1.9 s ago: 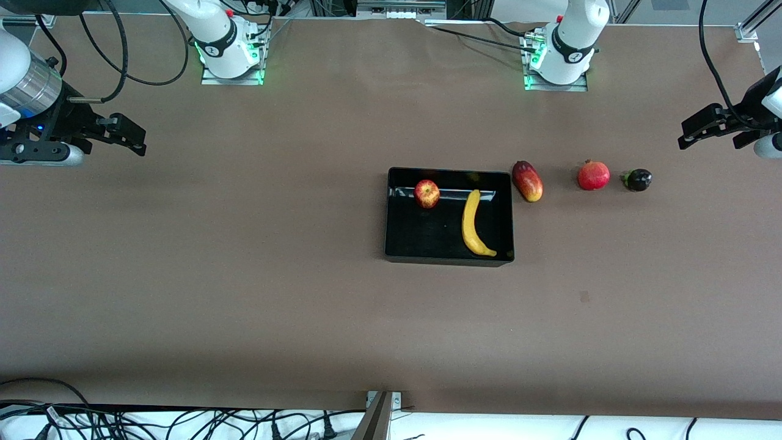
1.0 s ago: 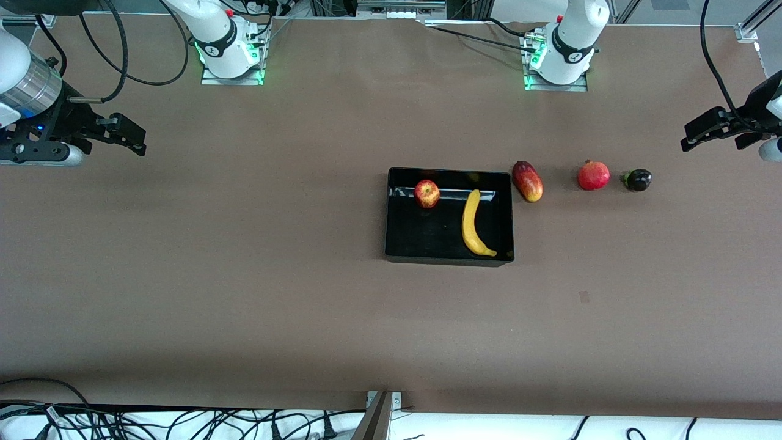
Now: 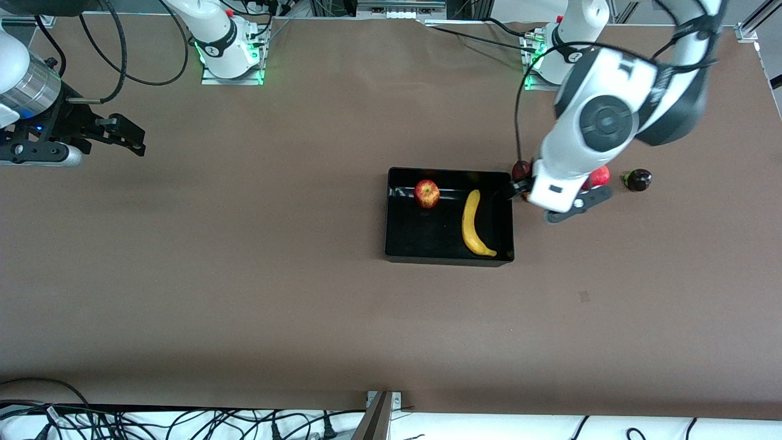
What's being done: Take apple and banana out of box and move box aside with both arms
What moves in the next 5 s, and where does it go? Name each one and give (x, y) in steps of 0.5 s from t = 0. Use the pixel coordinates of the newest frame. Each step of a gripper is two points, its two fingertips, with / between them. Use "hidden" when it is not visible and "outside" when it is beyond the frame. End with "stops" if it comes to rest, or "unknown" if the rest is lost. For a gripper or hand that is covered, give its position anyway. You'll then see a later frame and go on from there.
red-yellow apple: (426, 193) (426, 193) hidden hidden hidden hidden hidden (567, 230) (575, 259) stops
robot's left gripper: (512, 193)/(548, 176) (435, 195)/(466, 183) (418, 197)/(448, 185) (414, 199)/(442, 187) (416, 200)/(435, 191) (423, 191)/(442, 181) (497, 196)/(522, 188) (569, 239)/(594, 236) (563, 262)/(585, 261) (562, 255)/(594, 253) (525, 226)/(562, 220)

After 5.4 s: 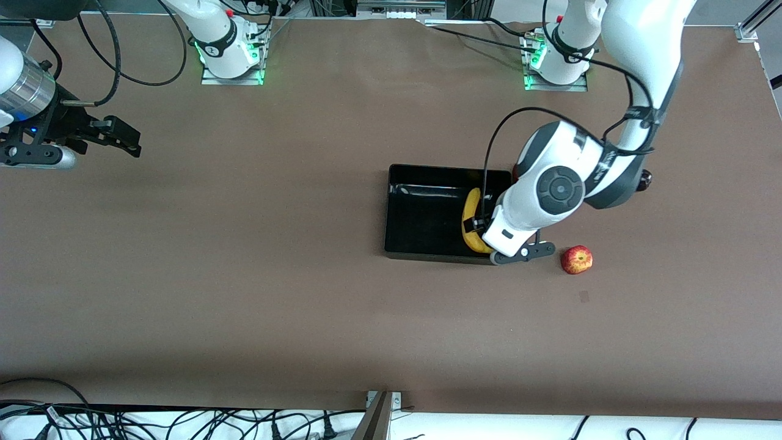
yellow banana: (473, 222) (473, 222) (473, 222) (478, 212) (508, 191) (621, 209) (657, 243) (641, 259) (634, 263) stops
robot's left gripper: (474, 228)/(509, 221) (461, 234)/(492, 226) (456, 231)/(483, 222) (464, 225)/(475, 221) (488, 196)/(501, 193) (607, 213)/(622, 214) (650, 251)/(664, 253) (624, 267)/(636, 268) (615, 268)/(635, 269) (633, 225)/(671, 228) (665, 173)/(712, 176)
robot's right gripper: (88, 150)/(136, 153) (88, 150)/(136, 153) (88, 150)/(137, 153) (88, 150)/(137, 153) (88, 150)/(137, 153) (88, 150)/(136, 153) (91, 151)/(140, 153) (173, 185)/(216, 181) (285, 182)/(324, 182) (373, 187)/(407, 192) (380, 204)/(403, 207)

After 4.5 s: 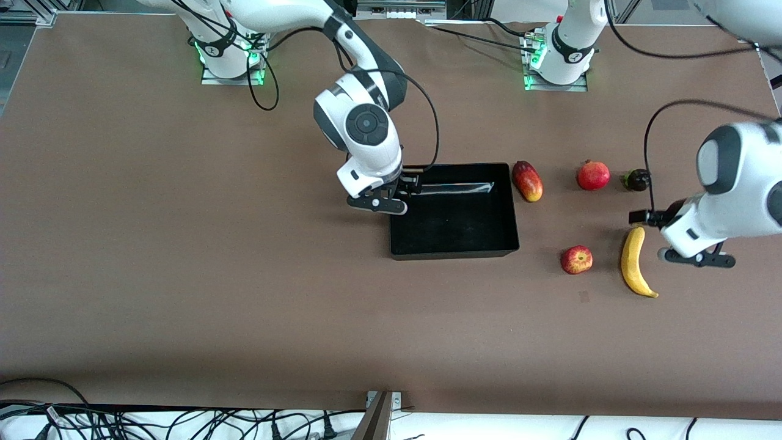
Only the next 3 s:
black plastic box: (452, 211) (449, 212) (397, 226) (306, 225) (248, 220) stops
robot's left gripper: (633, 223)/(672, 226) (666, 172)/(714, 175) (683, 150)/(737, 154) (683, 152)/(739, 155) (679, 152)/(734, 156) (671, 153)/(723, 156) (663, 148)/(714, 152)
robot's right gripper: (373, 187)/(407, 192) (380, 204)/(402, 207) (343, 224)/(345, 224) (205, 235)/(208, 235) (189, 220)/(191, 220) (170, 221)/(188, 220) (111, 185)/(154, 180)

